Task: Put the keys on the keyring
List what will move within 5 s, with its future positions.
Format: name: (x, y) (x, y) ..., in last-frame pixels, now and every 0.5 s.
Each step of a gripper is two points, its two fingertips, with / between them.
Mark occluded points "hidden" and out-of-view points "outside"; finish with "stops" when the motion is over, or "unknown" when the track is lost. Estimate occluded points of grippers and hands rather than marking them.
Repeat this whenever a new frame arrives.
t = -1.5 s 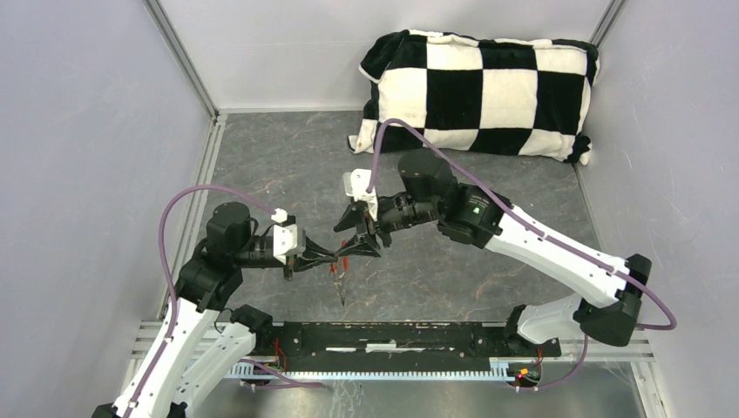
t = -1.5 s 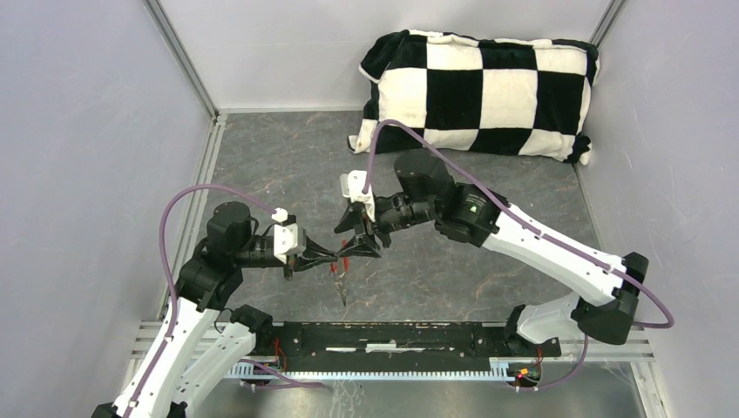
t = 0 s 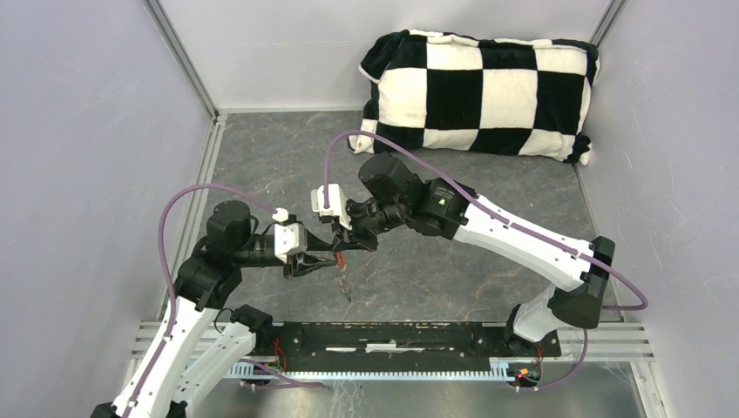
metal keyring with red handle: (342, 267) (346, 268) (343, 262) (347, 256) (351, 253) (337, 257) (346, 265) (347, 259) (342, 257) (343, 262) (350, 267)
key with black tag: (348, 296) (348, 299) (346, 292) (352, 288) (366, 286) (328, 300) (347, 299) (357, 288) (342, 289) (338, 292) (354, 297)
key with red tag: (338, 259) (338, 262) (338, 255) (337, 250) (334, 243) (335, 250) (338, 246) (335, 248) (331, 253) (337, 253) (339, 259)
robot's left gripper: (336, 249)/(337, 261) (334, 246)/(335, 263) (337, 237)/(339, 257) (339, 236)/(340, 259) (342, 225)/(344, 248) (335, 234)/(338, 254) (334, 233)/(337, 246) (330, 246)/(330, 249) (330, 249)/(331, 263) (326, 236)/(329, 262) (337, 237)/(337, 259)

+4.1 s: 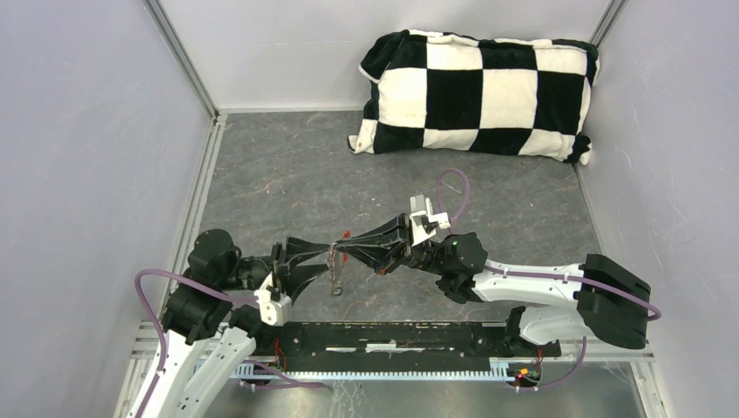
key with black tag: (336, 290) (338, 292) (354, 296) (356, 296) (355, 297) (352, 298) (349, 297) (348, 296) (349, 297) (346, 294) (344, 291)
robot's left gripper: (330, 248)/(331, 265) (325, 232)/(329, 259) (338, 243)/(337, 262) (336, 253)/(336, 262) (339, 255)/(339, 256) (340, 257)/(340, 257) (339, 259)/(339, 259) (337, 259)/(337, 259) (337, 259)/(337, 259) (336, 249)/(336, 266) (336, 250)/(336, 265)
robot's right gripper: (336, 242)/(336, 242) (344, 242)/(344, 242) (338, 253)/(338, 253) (337, 252)/(337, 252) (336, 250)/(336, 250) (333, 254)/(333, 244) (331, 246)/(329, 229) (336, 258)/(335, 249) (333, 255)/(333, 255) (334, 246)/(334, 246) (335, 242)/(335, 242)

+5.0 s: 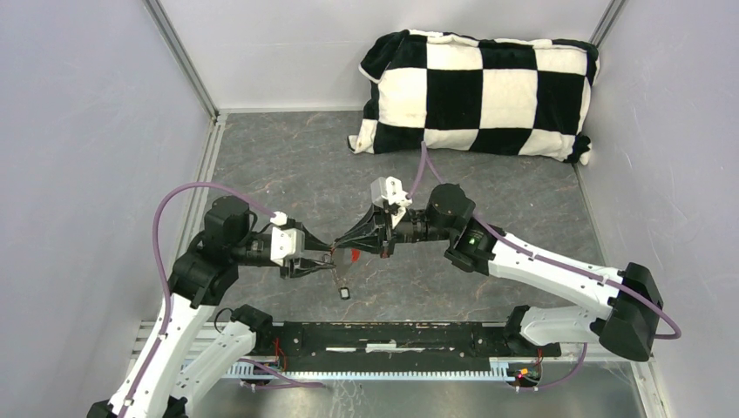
key with black tag: (344, 291) (341, 282) (343, 286) (357, 291) (364, 291) hidden (356, 290) (331, 294) (329, 295) (341, 283) (339, 298)
robot's left gripper: (336, 251)/(336, 264) (342, 247)/(341, 261) (342, 249)/(341, 265) (345, 245)/(344, 261) (344, 243)/(343, 260) (334, 234)/(336, 259) (328, 235)/(329, 255) (331, 237)/(332, 253) (334, 247)/(334, 255) (336, 248)/(336, 252) (335, 254)/(335, 254)

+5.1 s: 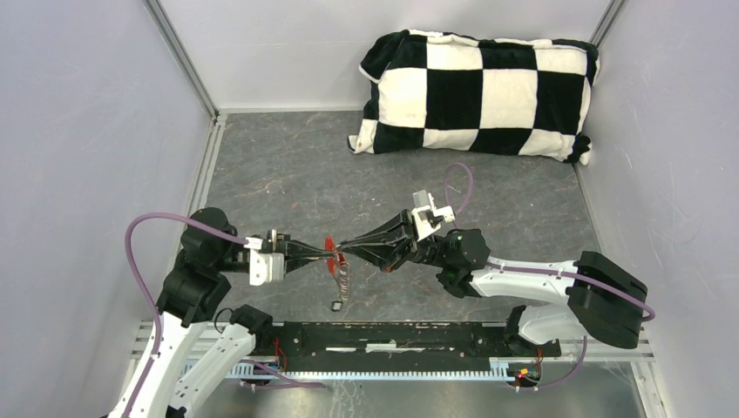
metal keyring with red handle: (336, 263) (341, 263) (347, 262) (351, 255) (351, 258) (345, 262) (344, 267) (344, 266) (343, 264) stops
key with black tag: (337, 305) (339, 304) (342, 303) (344, 285) (354, 288) (361, 289) (352, 298) (353, 299) (359, 297) (351, 301) (352, 295)
robot's right gripper: (340, 243)/(340, 243) (338, 236)/(338, 236) (341, 233)/(341, 233) (345, 239)/(345, 239) (344, 244)/(344, 244) (341, 248)/(341, 248) (338, 250)/(338, 250) (341, 250)/(341, 250) (342, 250)/(342, 250) (341, 253)/(341, 253) (340, 264)/(339, 252)

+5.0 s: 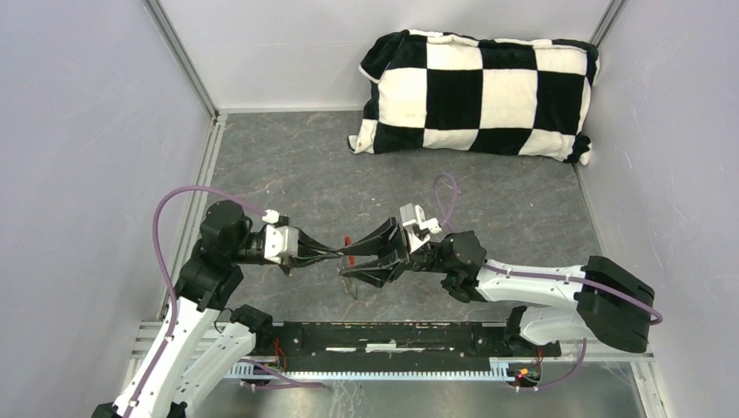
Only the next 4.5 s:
metal keyring with red handle: (348, 260) (351, 274) (348, 270) hidden hidden (398, 216) hidden (404, 227) stops
key with black tag: (353, 293) (348, 314) (343, 299) hidden hidden hidden hidden (441, 222) stops
key with red tag: (342, 263) (343, 271) (342, 271) hidden hidden hidden hidden (383, 202) stops
robot's left gripper: (342, 255)/(342, 255) (343, 264)/(343, 264) (342, 263)/(342, 263) (342, 241)/(338, 274) (318, 190)/(336, 221) (265, 193)/(294, 206) (258, 196)/(287, 205) (273, 213)/(300, 220) (276, 205)/(303, 213) (272, 201)/(300, 207)
robot's right gripper: (340, 269)/(339, 250) (362, 248)/(366, 211) (357, 284)/(340, 255) (352, 280)/(352, 279) (379, 208)/(379, 208) (410, 200)/(410, 199) (391, 233)/(400, 204) (472, 198)/(507, 193) (506, 211)/(540, 216) (504, 204)/(538, 208)

